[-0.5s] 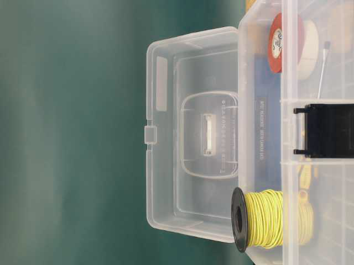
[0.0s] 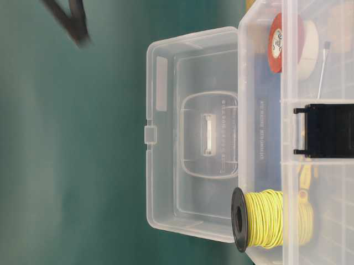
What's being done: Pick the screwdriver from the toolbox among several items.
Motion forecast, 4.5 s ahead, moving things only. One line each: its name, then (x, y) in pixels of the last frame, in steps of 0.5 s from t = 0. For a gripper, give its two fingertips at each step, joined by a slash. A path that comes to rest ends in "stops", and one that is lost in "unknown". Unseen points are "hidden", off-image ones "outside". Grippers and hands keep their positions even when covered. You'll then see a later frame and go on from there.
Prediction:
yellow and black screwdriver: (312, 135) (312, 135) (313, 135) (312, 134) (216, 124) (208, 128) hidden hidden hidden hidden
robot gripper: outside outside outside (321, 164)/(314, 156) (219, 149)/(216, 141) (213, 160)/(212, 149) outside outside (229, 155)/(237, 145) outside

